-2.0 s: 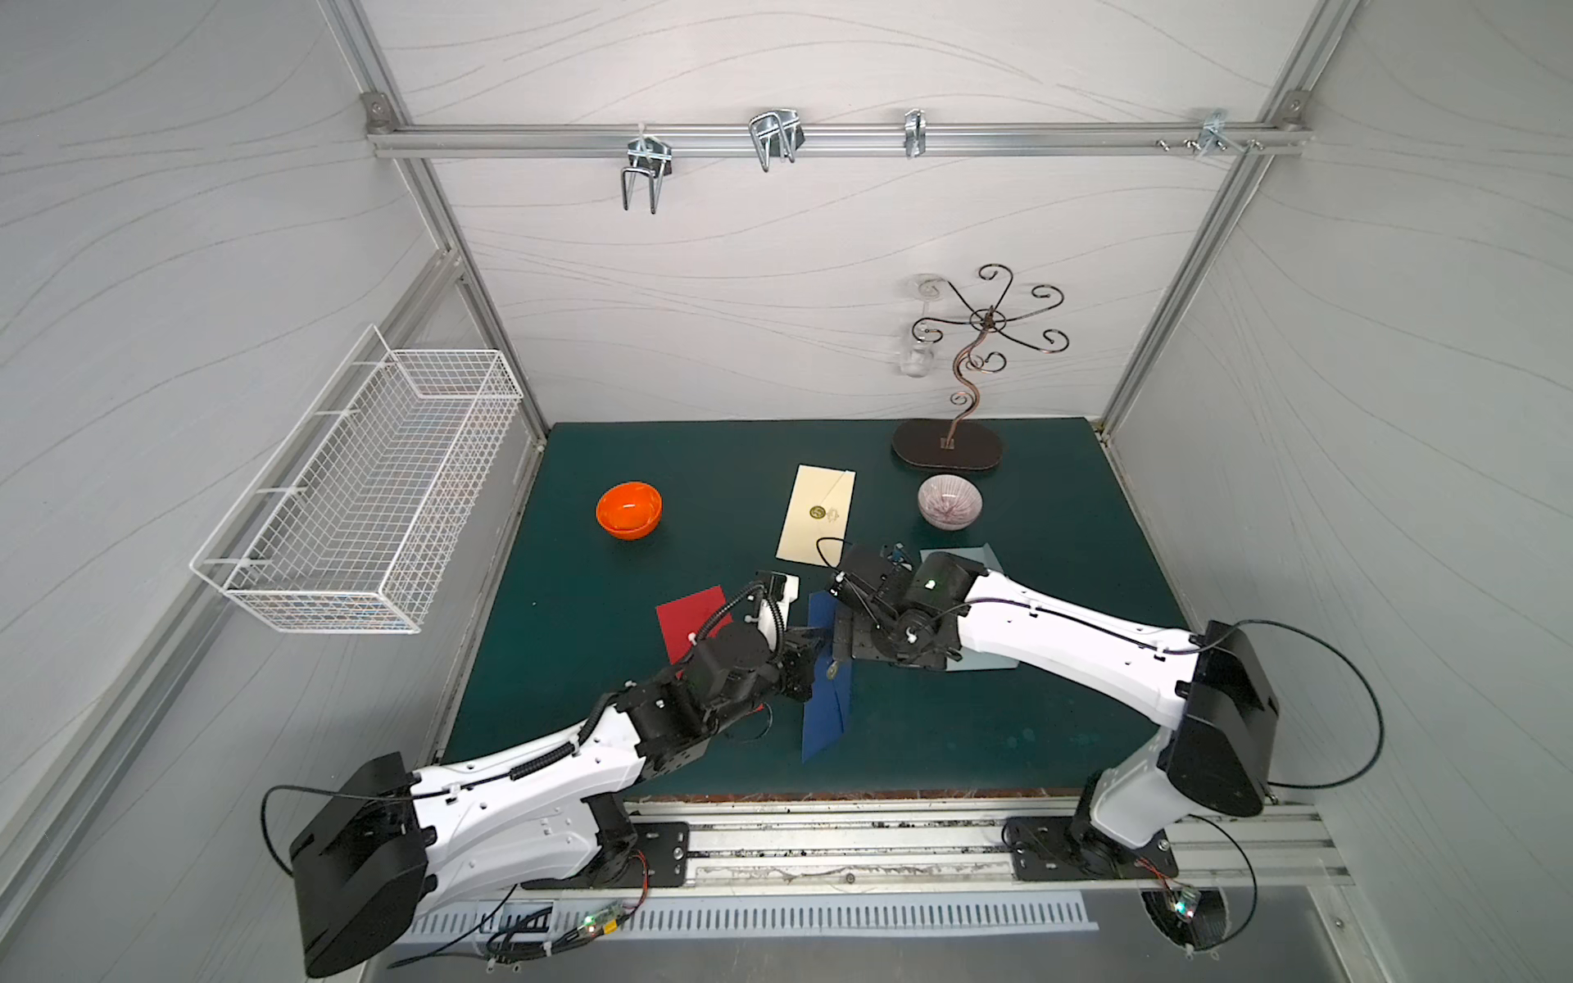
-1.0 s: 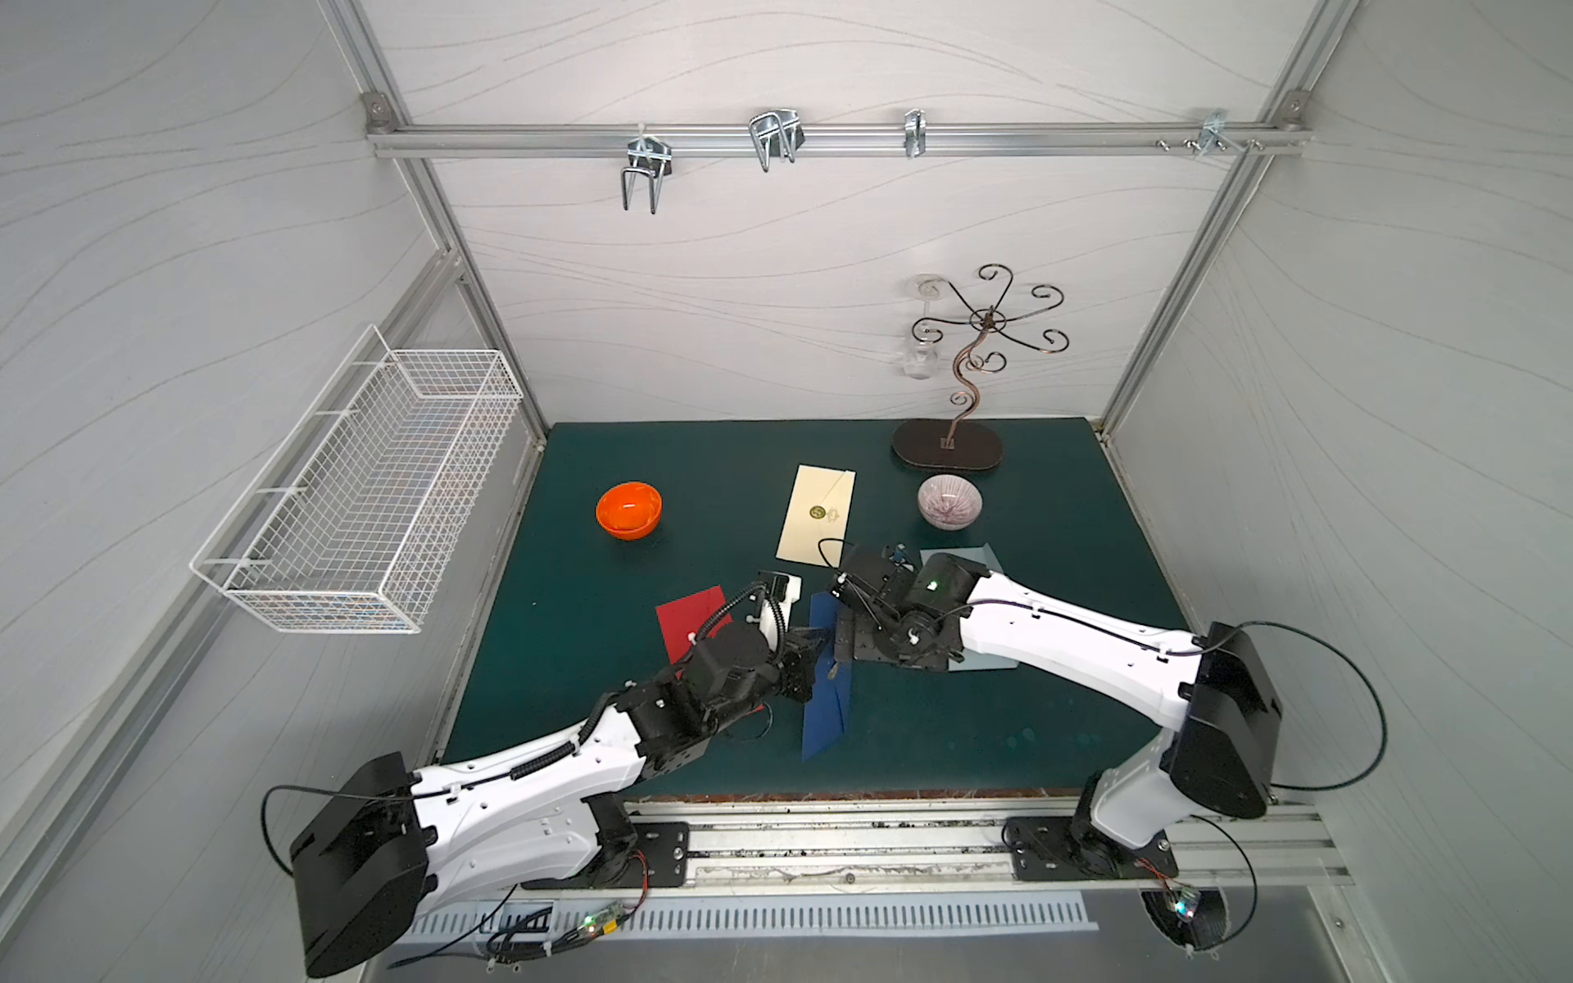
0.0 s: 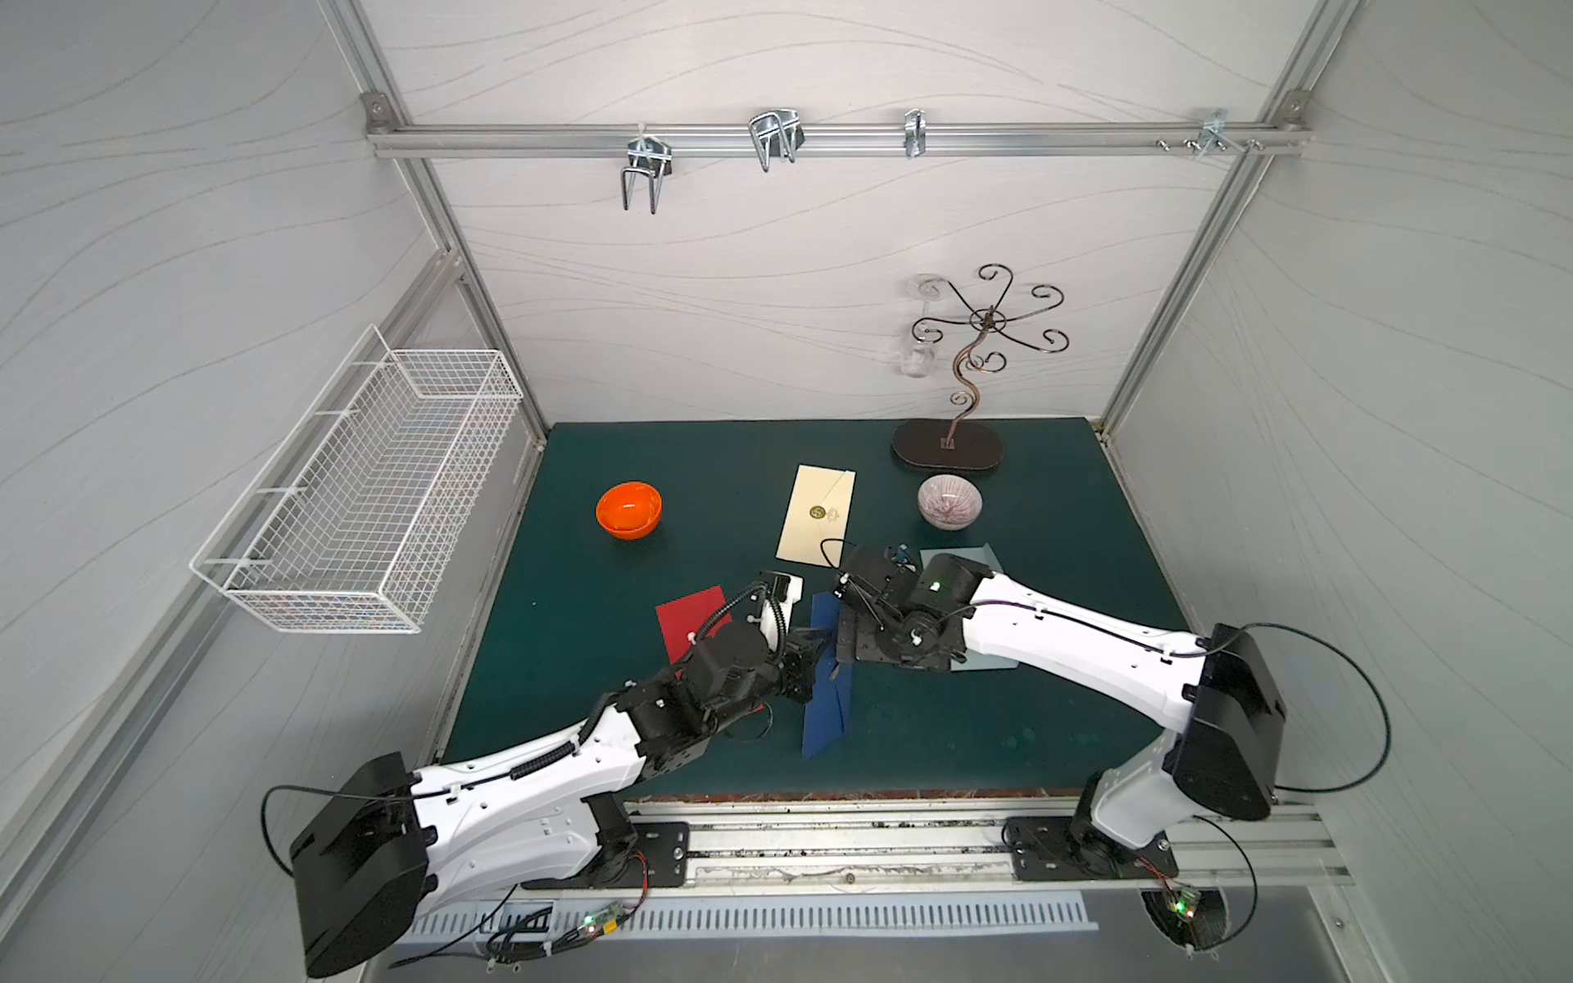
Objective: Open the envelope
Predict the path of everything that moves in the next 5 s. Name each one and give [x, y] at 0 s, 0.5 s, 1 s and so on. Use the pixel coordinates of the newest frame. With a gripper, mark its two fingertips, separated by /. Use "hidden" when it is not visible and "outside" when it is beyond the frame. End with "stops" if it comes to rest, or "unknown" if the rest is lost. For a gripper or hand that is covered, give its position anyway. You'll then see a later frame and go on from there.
dark blue envelope: [826, 671] [828, 671] [831, 670] [841, 669] [844, 659] [827, 628] [819, 620] [834, 615] [848, 607] stops
robot's left gripper: [828, 633]/[829, 633] [829, 634]/[829, 634] [830, 635]/[831, 635] [833, 637]/[833, 637] [835, 631]/[835, 631] [797, 586]/[797, 586] [781, 582]/[781, 582] [802, 576]/[802, 576] stops
robot's right gripper: [849, 644]/[915, 652] [850, 644]/[916, 651] [861, 643]/[928, 650] [885, 640]/[950, 649] [880, 621]/[941, 623] [913, 634]/[971, 636] [879, 643]/[925, 636] [868, 644]/[904, 637] [897, 629]/[915, 632] stops

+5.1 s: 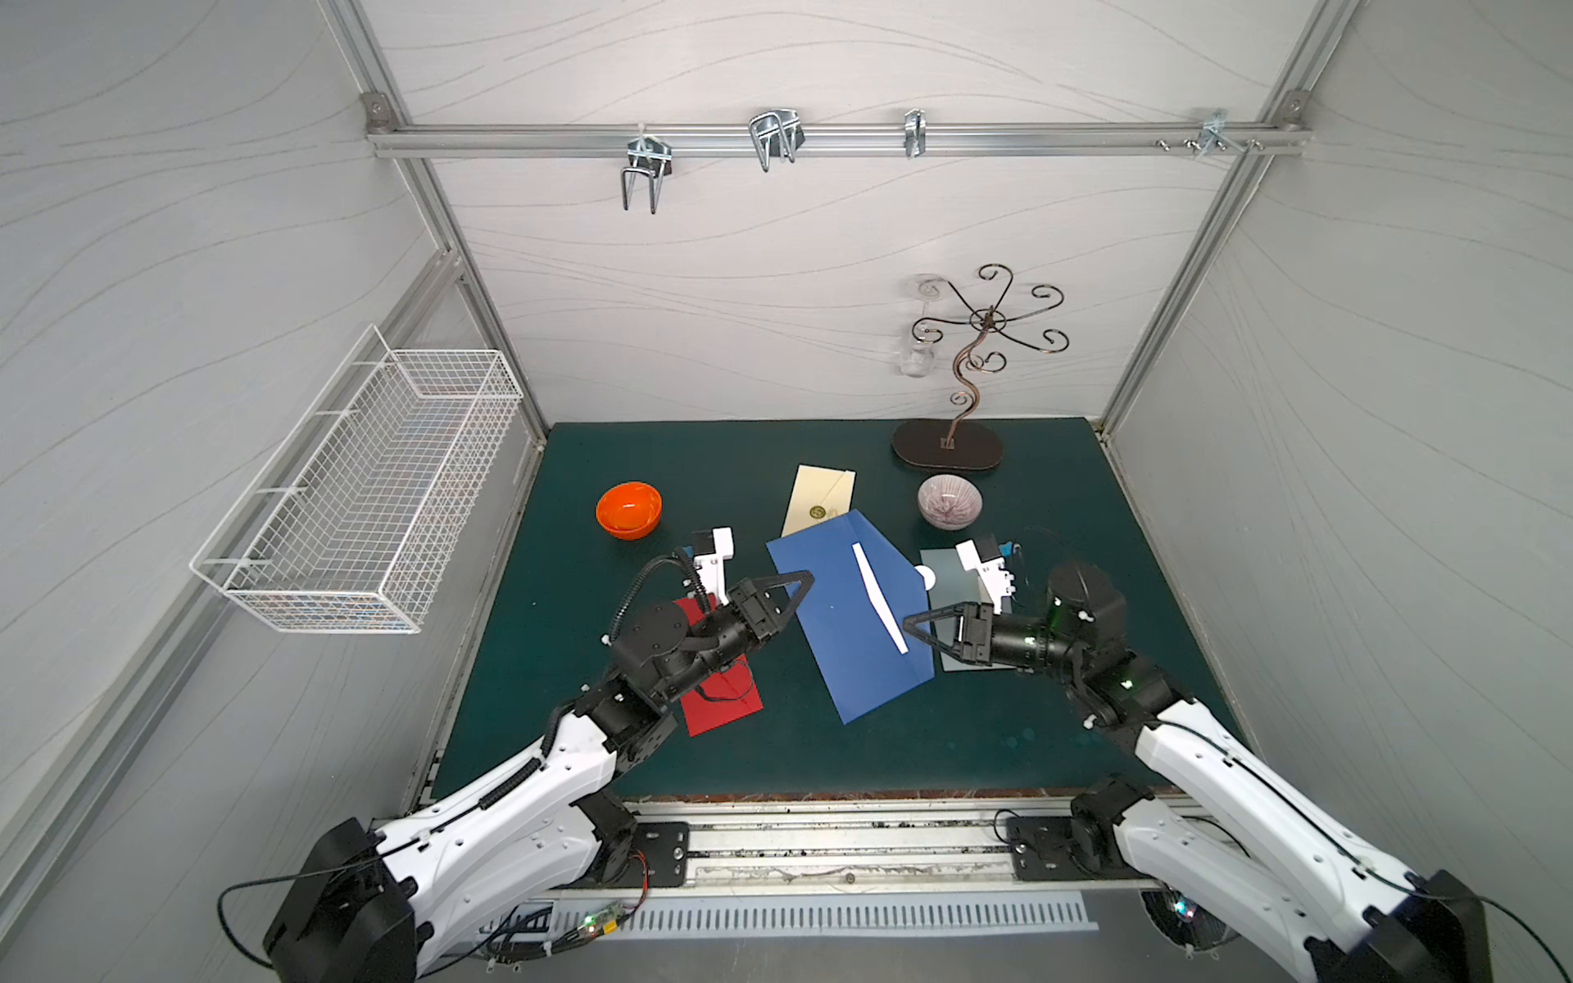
dark blue envelope: [853, 614] [873, 606] [895, 615] [903, 625] [889, 622] stops
robot's left gripper: [810, 576]/[811, 576] [811, 589]/[818, 582] [785, 616]/[806, 601] [772, 625]/[796, 611] [770, 628]/[795, 613] [768, 630]/[794, 617] [754, 631]/[787, 621] [720, 636]/[757, 625] stops
robot's right gripper: [904, 624]/[906, 624] [914, 625]/[915, 625] [954, 617]/[954, 617] [933, 629]/[935, 630] [921, 635]/[925, 637] [925, 616]/[951, 624] [850, 568]/[882, 569] [796, 545]/[831, 541] [782, 534]/[816, 532] [784, 554]/[816, 552] [779, 572]/[811, 569]

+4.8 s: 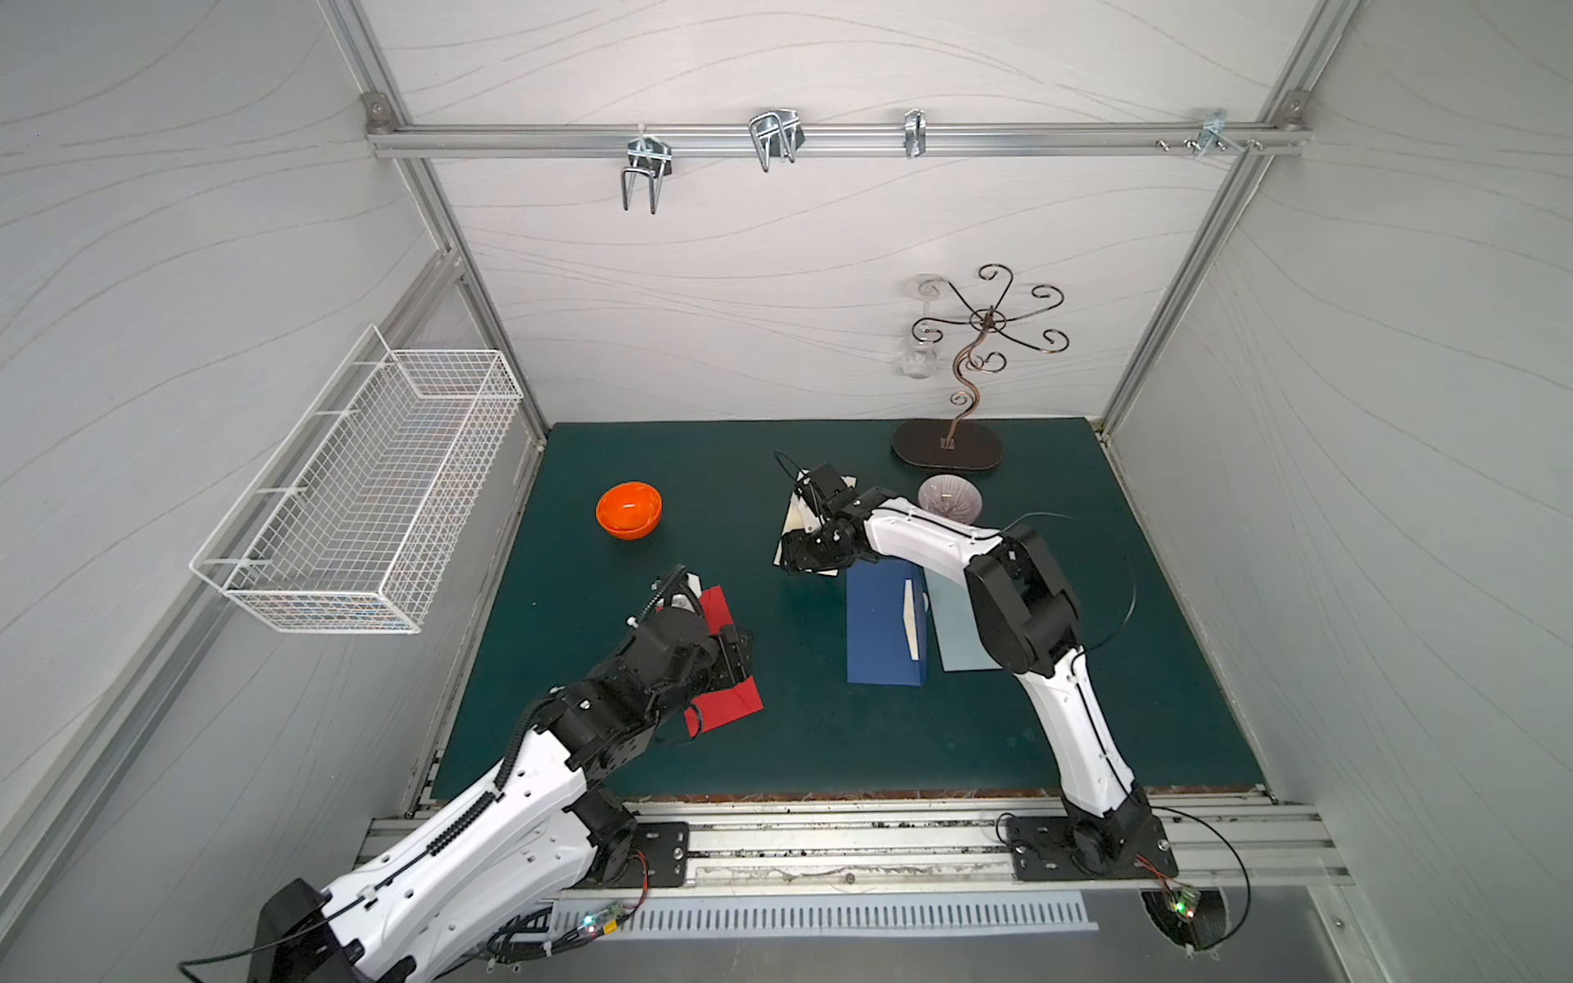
cream envelope: [816, 523] [814, 531] [814, 531] [811, 531] [801, 547] [789, 602] [793, 646] [801, 664] stops
red envelope: [708, 659] [708, 659] [708, 659] [708, 659] [708, 659] [708, 659] [708, 659] [708, 659] [708, 659] [708, 659] [673, 659]
robot's left gripper: [711, 641]/[749, 633] [716, 584]/[746, 571] [770, 541]/[795, 528] [771, 547]/[799, 535] [774, 574]/[798, 560] [750, 643]/[774, 626] [751, 663]/[778, 648] [740, 668]/[769, 653] [752, 644]/[781, 630] [750, 647]/[778, 633] [710, 666]/[740, 649]
robot's right gripper: [781, 569]/[813, 565] [794, 548]/[824, 549] [824, 525]/[854, 535] [817, 528]/[843, 539] [800, 541]/[824, 551] [783, 609]/[809, 614] [793, 662]/[820, 664] [802, 674]/[832, 675] stops

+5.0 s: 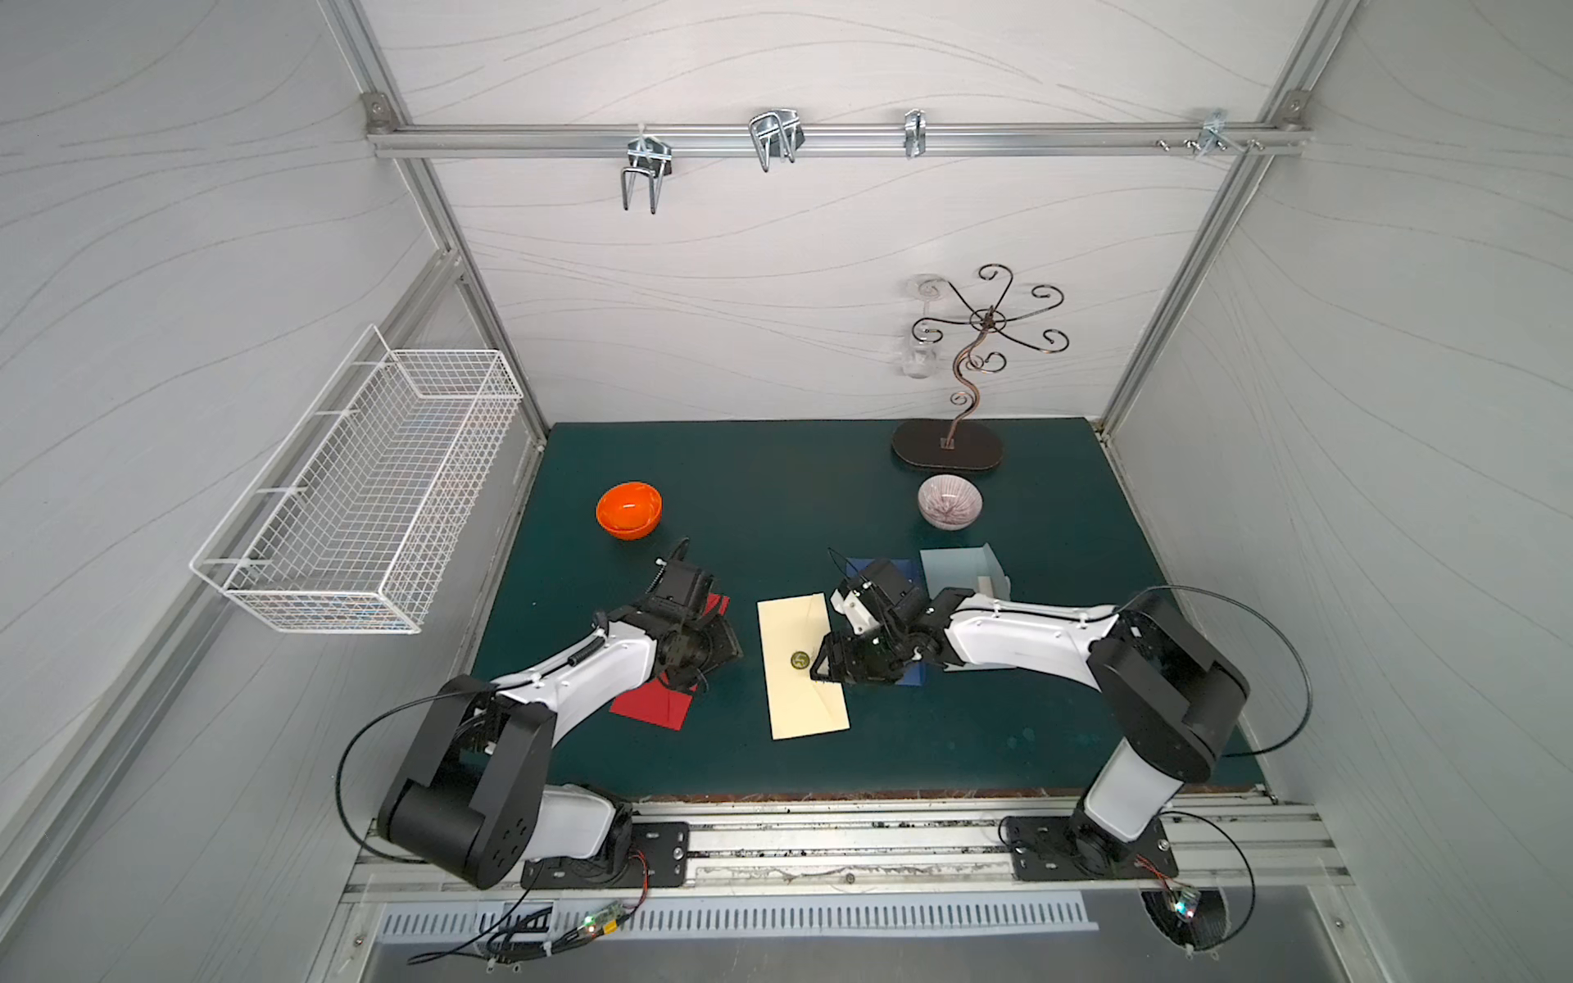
robot's left gripper: [710, 666]/[739, 649] [672, 648]/[700, 627] [676, 644]/[703, 622] [668, 648]/[696, 625] [700, 622]/[730, 604] [736, 650]/[763, 634] [743, 675]/[769, 658] [749, 679]/[775, 662] stops
robot's right gripper: [811, 676]/[842, 678] [811, 676]/[842, 678] [811, 676]/[841, 678] [813, 676]/[845, 678] [814, 665]/[847, 667] [814, 668]/[846, 671] [814, 671]/[846, 673] [835, 675]/[869, 674] [807, 677]/[839, 677] [827, 683]/[860, 684] [840, 677]/[874, 679]

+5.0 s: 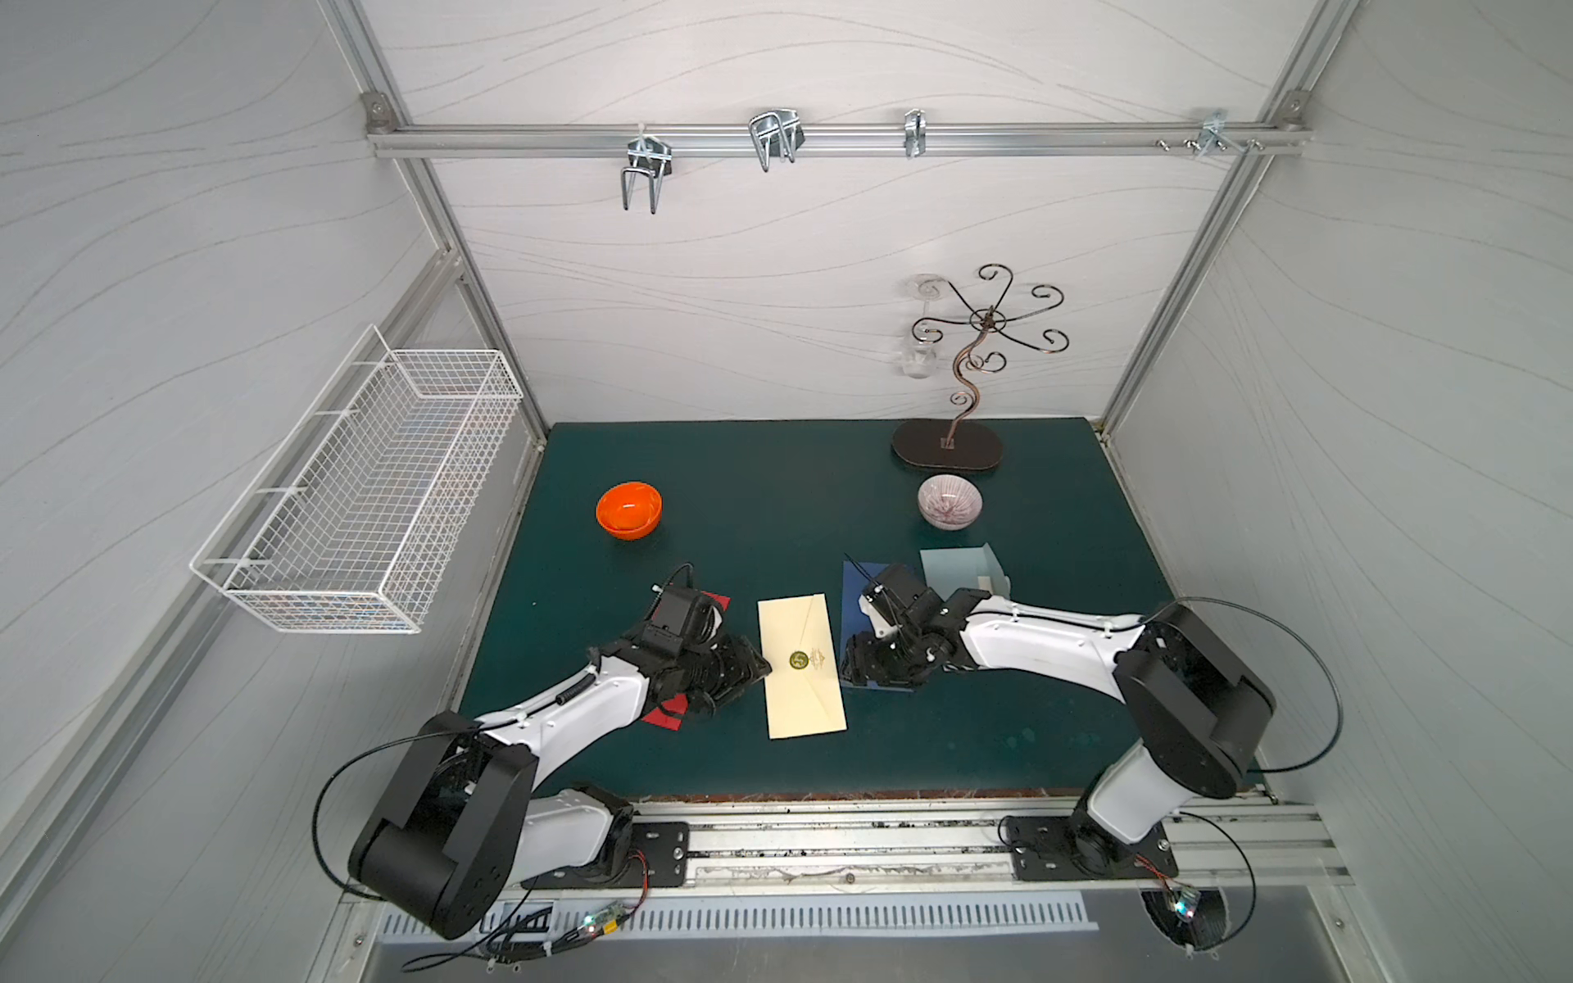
robot's right gripper: [840, 677]/[874, 679] [800, 650]/[833, 650] [810, 657]/[843, 657] [805, 669]/[837, 671] [806, 668]/[833, 675] [803, 667]/[830, 676] [805, 665]/[832, 673] [804, 667]/[830, 676] [806, 664]/[828, 675] [806, 662]/[826, 673] [819, 671]/[845, 681]

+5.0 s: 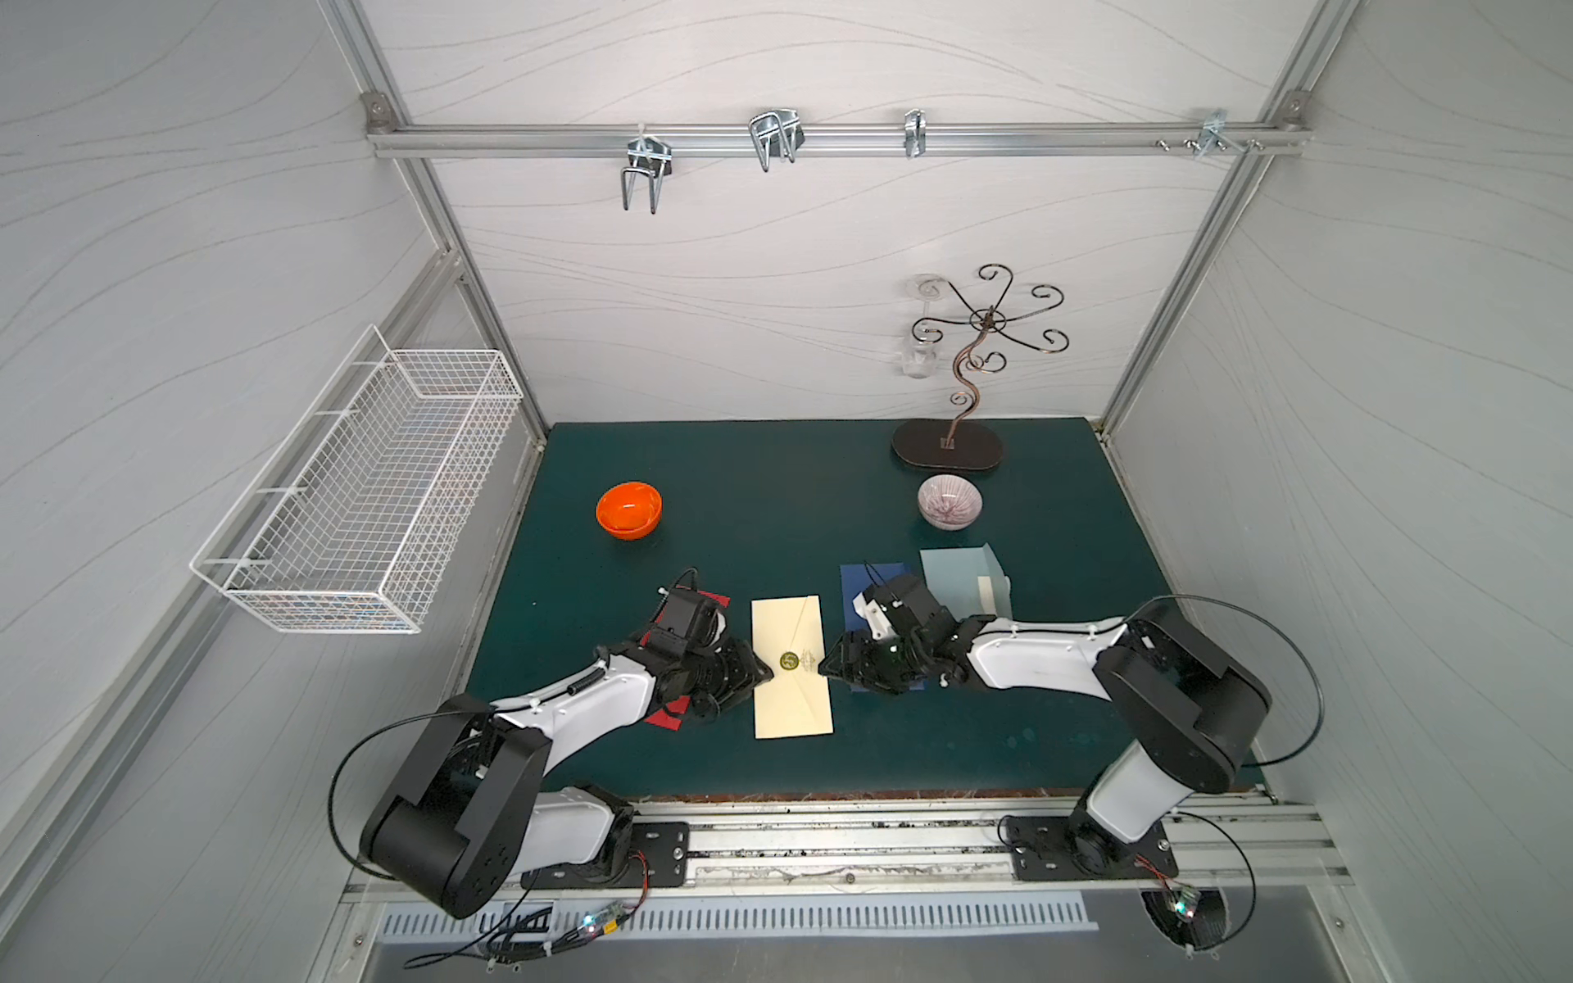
cream envelope: [789, 666] [789, 666] [789, 666] [792, 661] [796, 656] [789, 656] [799, 625] [805, 608] [808, 600] [800, 613] [785, 639]
robot's left gripper: [752, 691]/[773, 675] [756, 689]/[777, 672] [757, 689]/[777, 672] [759, 688]/[779, 671] [769, 682]/[788, 665] [770, 678]/[788, 662] [755, 652]/[778, 636] [766, 587]/[785, 569] [786, 550]/[792, 540] [779, 561]/[780, 561] [781, 598]/[781, 598]
robot's right gripper: [819, 671]/[845, 681] [800, 671]/[825, 679] [807, 670]/[824, 679] [807, 664]/[822, 670] [809, 669]/[821, 673] [815, 672]/[816, 672] [829, 648]/[829, 648] [852, 619]/[852, 619] [850, 621]/[850, 621] [857, 613]/[873, 617] [859, 601]/[888, 604]

